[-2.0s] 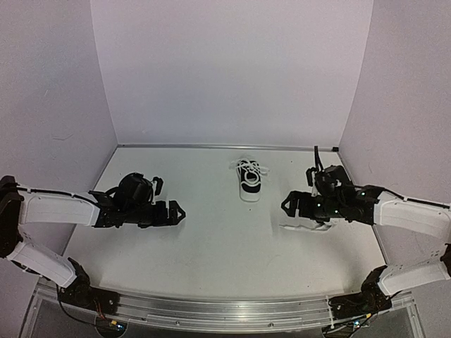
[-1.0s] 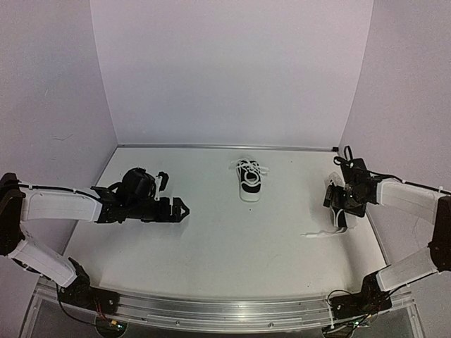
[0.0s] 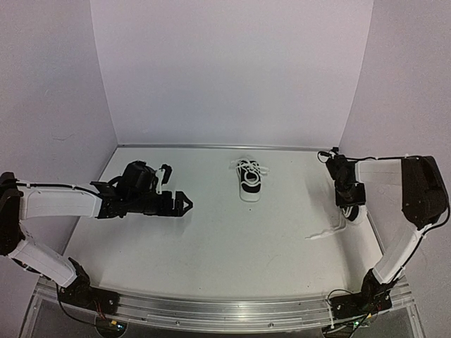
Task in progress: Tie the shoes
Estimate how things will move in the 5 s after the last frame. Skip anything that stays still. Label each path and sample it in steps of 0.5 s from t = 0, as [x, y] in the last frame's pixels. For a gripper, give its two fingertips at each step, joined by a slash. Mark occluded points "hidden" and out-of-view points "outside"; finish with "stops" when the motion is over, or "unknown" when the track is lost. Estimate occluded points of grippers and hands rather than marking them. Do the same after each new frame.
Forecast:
black and white sneaker: [348, 201] [323, 181] [279, 153] [243, 150] [244, 158] [227, 204] [220, 231] [220, 235] stops
left gripper: [193, 206]/[193, 204] [200, 205]/[197, 200] [223, 207]/[212, 190] [237, 206]/[223, 188] [221, 202]/[217, 196] [195, 206]/[195, 204] [179, 221]/[179, 219] [171, 225]/[171, 223] [175, 243]/[176, 240] [167, 259]/[172, 254] [170, 256]/[175, 249]
right gripper: [338, 206]/[345, 206] [327, 193]/[330, 192] [294, 173]/[295, 169] [264, 173]/[264, 169] [262, 182]/[262, 178] [238, 226]/[237, 222] [224, 244]/[224, 240] [224, 246]/[224, 242] [222, 240]/[223, 234] [225, 233]/[224, 227] [232, 227]/[232, 223]

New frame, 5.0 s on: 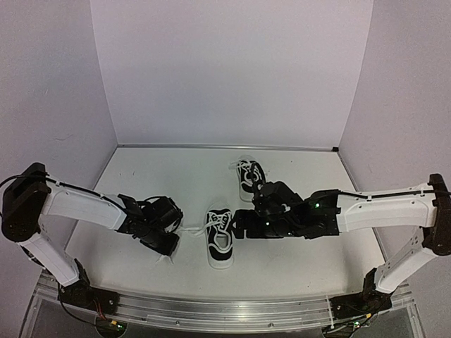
left gripper: [170, 256]/[175, 249] [153, 237]/[154, 234] [197, 202]/[198, 200] [238, 170]/[238, 168] [180, 195]/[182, 191] [163, 229]/[165, 225] [164, 261]/[169, 257] [188, 237]/[190, 235] [225, 212]/[226, 210] [239, 205]/[240, 203] [237, 213]/[237, 211]
right gripper: [232, 227]/[232, 223] [232, 226]/[232, 223] [257, 209]/[257, 206] [280, 194]/[280, 191] [273, 204]/[273, 201] [266, 212]/[267, 209] [261, 211]/[261, 209] [261, 210]/[261, 208] [267, 200]/[267, 197] [262, 202]/[264, 192] [244, 215]/[245, 198]

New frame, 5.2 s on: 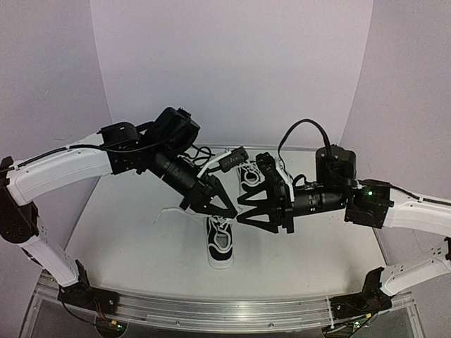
left gripper: [236, 215]/[237, 213] [235, 219]/[236, 216] [230, 222]/[233, 212] [183, 194]/[185, 191] [169, 215]/[173, 212] [164, 220]/[167, 217] [158, 226]/[160, 224] [147, 230]/[147, 228] [153, 239]/[153, 237] [171, 234]/[171, 232] [187, 221]/[187, 219]
right gripper: [237, 219]/[237, 201] [235, 224]/[235, 207] [237, 218]/[237, 216] [263, 192]/[264, 189] [274, 185]/[275, 182] [273, 183]/[273, 180] [265, 177]/[265, 175] [188, 167]/[188, 165] [191, 184]/[191, 182] [205, 207]/[205, 204] [211, 213]/[211, 211]

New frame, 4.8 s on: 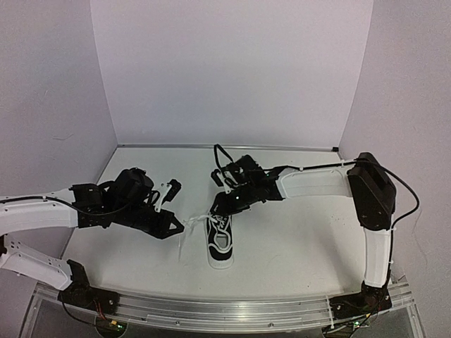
left gripper: [184, 230]/[184, 227] [194, 208]/[194, 206] [208, 192]/[208, 189] [216, 200]/[215, 197] [218, 214]/[218, 212] [224, 217]/[223, 214] [225, 216]/[225, 214] [224, 215]/[224, 213] [205, 205]/[206, 202] [186, 235]/[193, 230] [177, 232]/[180, 229]
right gripper: [210, 213]/[210, 211] [213, 213]/[213, 211] [214, 213]/[215, 211] [216, 212]/[216, 210] [220, 213]/[220, 211] [228, 221]/[229, 219] [224, 235]/[224, 232] [218, 232]/[219, 230] [227, 228]/[228, 226] [230, 229]/[231, 227] [238, 235]/[238, 233]

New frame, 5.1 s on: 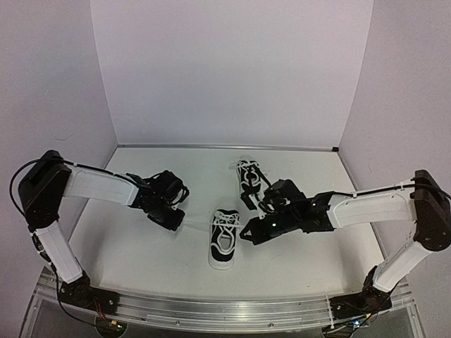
black and white sneaker: [224, 236] [230, 237] [231, 238] stops
left gripper: [175, 230]/[178, 228] [151, 204]/[152, 201] [179, 234]/[181, 231] [205, 260]/[208, 257] [202, 236]/[203, 233] [149, 210]/[150, 207] [139, 225]/[141, 222] [149, 233]/[152, 230] [161, 222]/[165, 217] [181, 204]/[183, 199] [196, 212]/[199, 208]
right gripper: [240, 237]/[240, 234] [262, 239]/[262, 237] [256, 240]/[256, 238] [251, 241]/[251, 238] [257, 234]/[258, 232] [307, 224]/[307, 222] [315, 245]/[316, 243] [314, 242]/[315, 240] [303, 227]/[304, 224] [290, 206]/[290, 204] [277, 199]/[278, 196]

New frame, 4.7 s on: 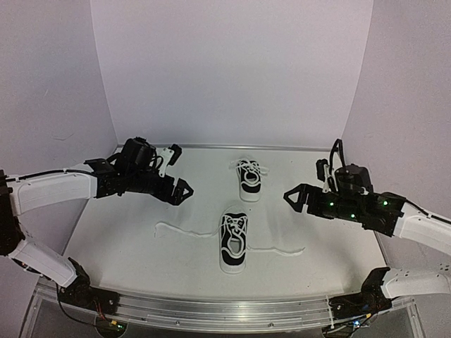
left gripper: [192, 194]/[193, 191] [198, 227]/[204, 224] [202, 236]/[207, 233] [206, 240]/[209, 237] [214, 233]/[215, 231] [224, 220]/[224, 218] [230, 215]/[230, 213] [234, 216]/[234, 214] [234, 216]/[234, 214] [237, 214]/[237, 212] [234, 219]/[232, 210]
right gripper: [283, 197]/[284, 194] [272, 201]/[273, 198] [271, 200]/[272, 196] [271, 199]/[272, 195] [269, 200]/[270, 196] [257, 206]/[257, 202] [241, 207]/[242, 204] [235, 209]/[235, 205] [233, 210]/[233, 206] [233, 212]/[233, 209] [235, 214]/[236, 211]

